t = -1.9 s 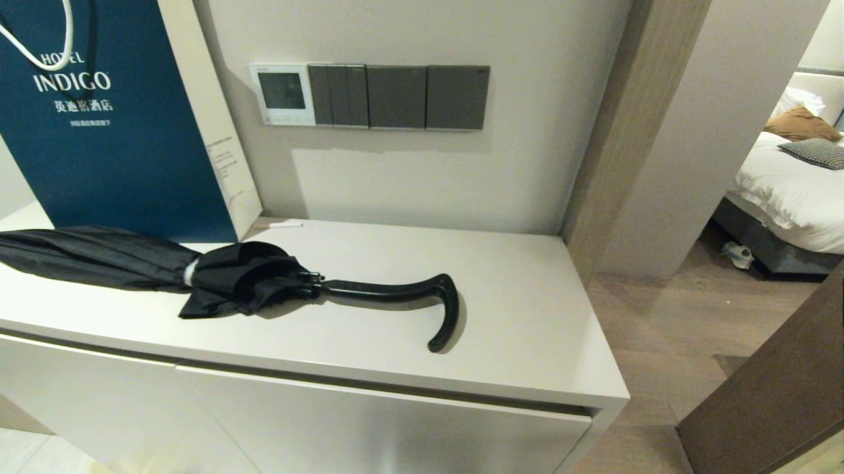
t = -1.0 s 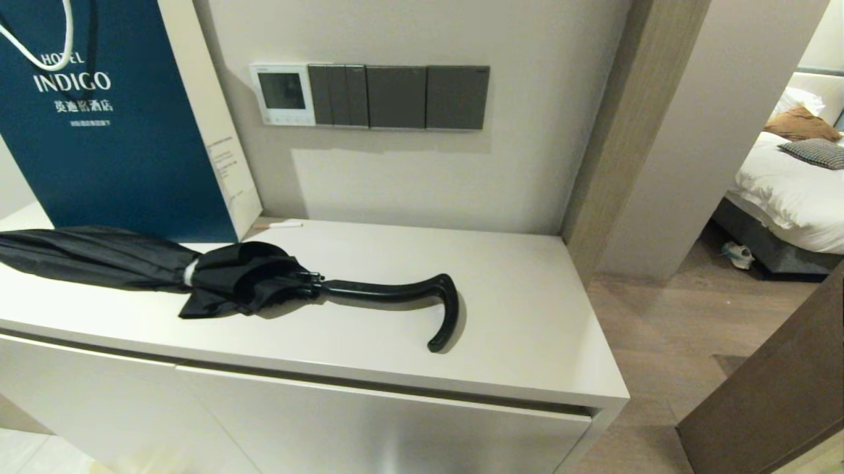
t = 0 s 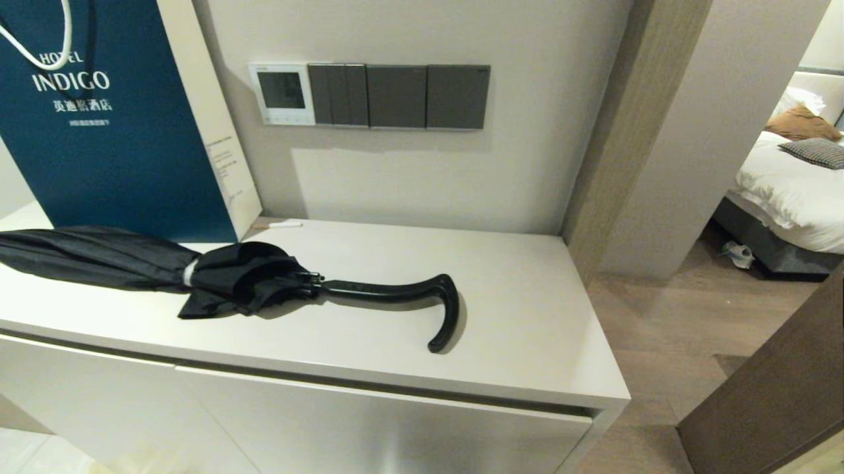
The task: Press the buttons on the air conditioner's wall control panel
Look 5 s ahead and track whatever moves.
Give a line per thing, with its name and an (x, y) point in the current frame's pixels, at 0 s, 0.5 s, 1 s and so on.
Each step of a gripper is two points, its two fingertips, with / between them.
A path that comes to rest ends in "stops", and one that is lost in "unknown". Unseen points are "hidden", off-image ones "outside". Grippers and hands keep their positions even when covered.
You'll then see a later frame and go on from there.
robot's left gripper: outside outside (63, 165)/(65, 165) (78, 157)/(79, 157) (275, 170)/(276, 170) (301, 169)/(302, 169) (308, 156)/(309, 156) (306, 149)/(307, 149) (306, 153)/(307, 152) (306, 137)/(307, 137) (307, 120)/(308, 120)

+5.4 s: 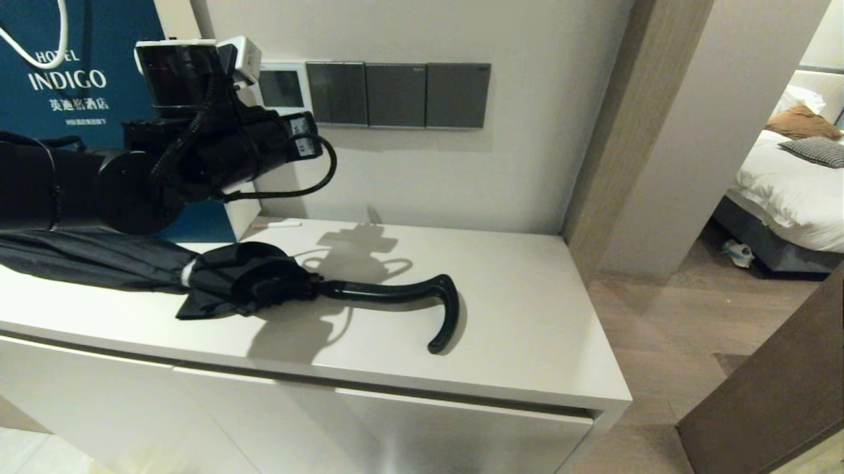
robot's left gripper: (311, 126)/(312, 126) (303, 124)/(305, 123) (300, 126)/(301, 126) (300, 125)/(301, 125) (301, 120)/(302, 120) (304, 123)/(305, 123) (305, 123)/(306, 123) (304, 111)/(305, 111) (303, 111)/(304, 111) (294, 127)/(295, 127) (289, 127)/(290, 127)

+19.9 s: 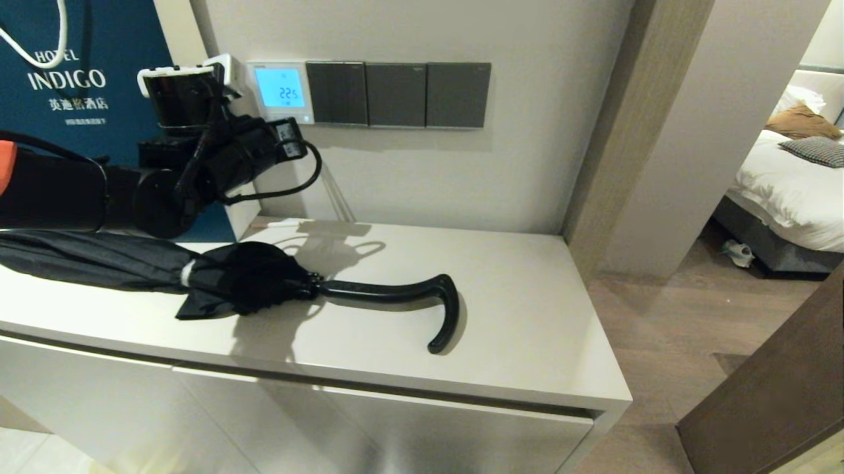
robot's left gripper: (293, 126)/(294, 126) (293, 121)/(294, 121) (295, 122)/(296, 122) (295, 124)/(296, 124) (294, 124)/(295, 124) (277, 127)/(278, 127) (265, 120)/(266, 120) (265, 121)/(267, 121) (277, 128)/(278, 128) stops

